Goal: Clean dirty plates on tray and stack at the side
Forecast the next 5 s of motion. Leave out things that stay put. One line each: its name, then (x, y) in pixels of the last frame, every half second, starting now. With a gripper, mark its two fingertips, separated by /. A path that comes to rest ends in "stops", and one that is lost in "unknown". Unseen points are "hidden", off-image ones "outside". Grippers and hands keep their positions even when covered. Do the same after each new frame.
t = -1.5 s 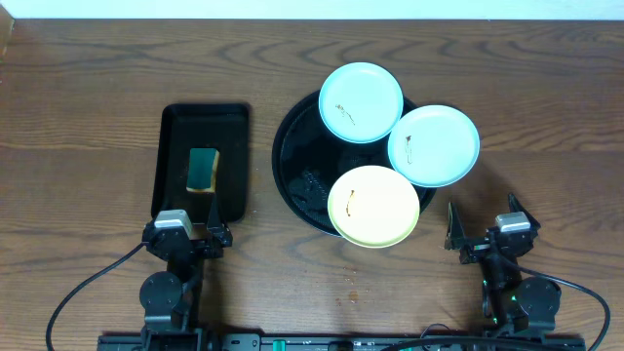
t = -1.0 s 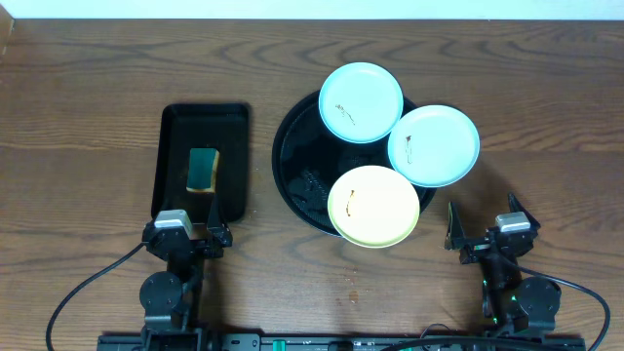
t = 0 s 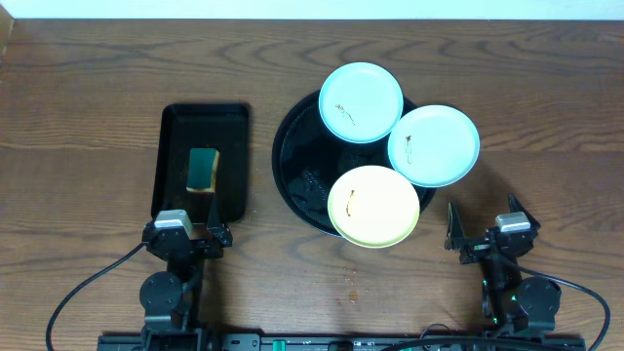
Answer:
yellow plate: (373, 207) (373, 207) (373, 207) (373, 207) (373, 207) (373, 207) (373, 207) (373, 207) (373, 207) (371, 203) (369, 192)
robot's left gripper: (171, 201)/(215, 197) (171, 201)/(215, 197) (171, 201)/(215, 197) (171, 201)/(214, 197) (164, 196)/(209, 191) (165, 198)/(209, 192) (170, 204)/(213, 198) (163, 165)/(212, 162) (189, 163)/(232, 160) stops
robot's right gripper: (452, 203)/(507, 195) (452, 203)/(507, 195) (452, 203)/(507, 195) (453, 202)/(507, 195) (451, 202)/(504, 192) (455, 180)/(507, 184) (448, 194)/(474, 201) (409, 213)/(436, 219) (407, 214)/(423, 221) (408, 218)/(412, 220) (410, 198)/(410, 198)

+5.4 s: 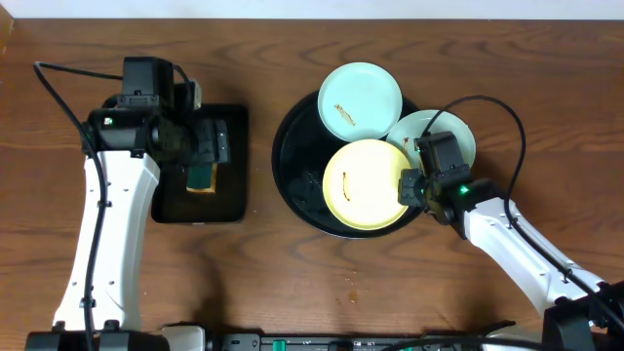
robot's left gripper: (182, 148)/(226, 143) (176, 163)/(215, 154) (185, 170)/(221, 162) (192, 165)/(220, 159) (205, 159)/(207, 159) (198, 176)/(217, 172) (193, 190)/(223, 183) (189, 189)/(227, 179) (193, 170)/(227, 162) stops

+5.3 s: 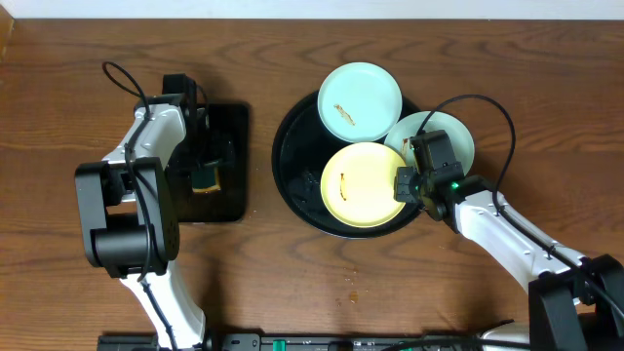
green and yellow sponge: (206, 171) (206, 171) (197, 145) (185, 113) (177, 109) (179, 113) (186, 120) (196, 125) (207, 130) (236, 132) (289, 145)
robot's left gripper: (191, 171)/(231, 161) (192, 172)/(229, 163) (210, 170)/(212, 170) (182, 111)/(184, 110) (174, 106)/(176, 105) (176, 114)/(178, 113) (189, 122)/(191, 121) (209, 118)/(211, 118) (206, 127)/(208, 127) (223, 128)/(225, 128) (300, 145)/(303, 145)

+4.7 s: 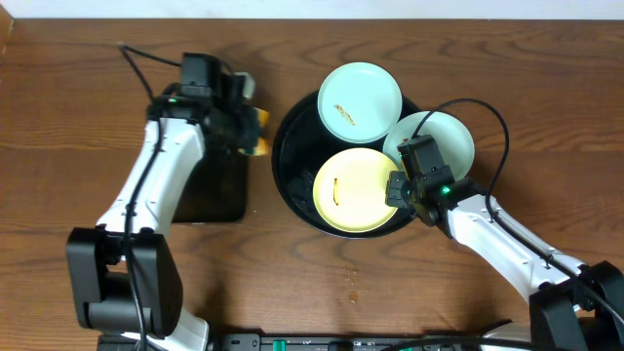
green and yellow sponge: (252, 132) (314, 154) (323, 168) (326, 175) (327, 178) (329, 179) (331, 179) (336, 165) (341, 150) (338, 157) (333, 168)
robot's left gripper: (256, 131)/(258, 131) (315, 151)/(317, 152) (323, 158)/(325, 159) (327, 178)/(328, 179) (327, 180)/(328, 181) (329, 182)/(330, 182) (333, 182)/(334, 183) (350, 188)/(352, 189) (351, 151)/(353, 152) (337, 158)/(339, 159) (334, 168)/(336, 168)

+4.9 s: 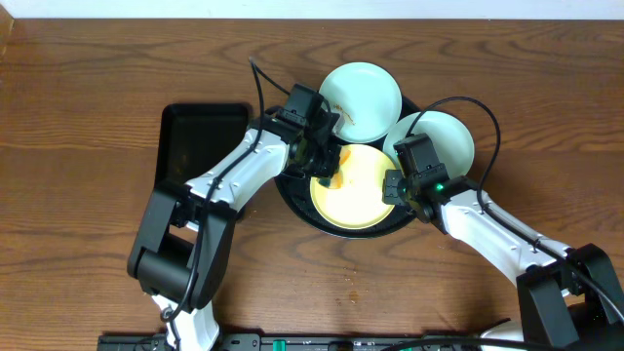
green and yellow sponge: (333, 168) (332, 171) (331, 175) (337, 176) (343, 177) (340, 177) (333, 178) (344, 182) (328, 174) (265, 147) (239, 155)
robot's left gripper: (335, 166)/(337, 166) (332, 171)/(334, 172) (333, 176)/(335, 176) (343, 177)/(345, 178) (348, 178)/(350, 178) (341, 174)/(343, 175) (331, 180)/(333, 180) (349, 185)/(351, 185) (348, 174)/(350, 174) (269, 134)/(271, 133) (239, 157)/(242, 156)

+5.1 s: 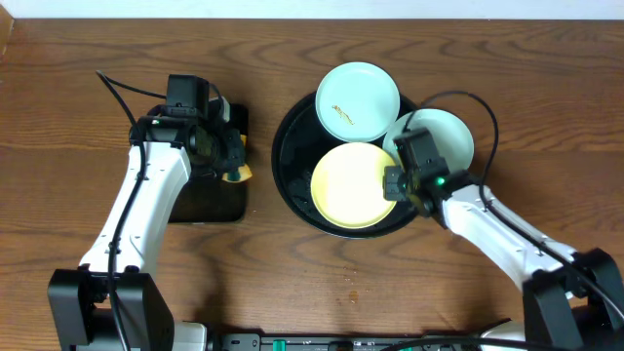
yellow plate: (355, 185) (355, 151) (356, 132) (359, 135) (364, 133) (383, 123) (460, 123) (550, 132) stops
robot's right gripper: (397, 176)/(397, 176) (402, 119)/(402, 119) (372, 115)/(372, 115) (373, 114)/(373, 114) (373, 113)/(373, 113) (390, 119)/(390, 119) (565, 112)/(565, 112) (592, 148)/(597, 152) (574, 122)/(601, 142) (471, 123)/(511, 133) (465, 153)/(484, 157)

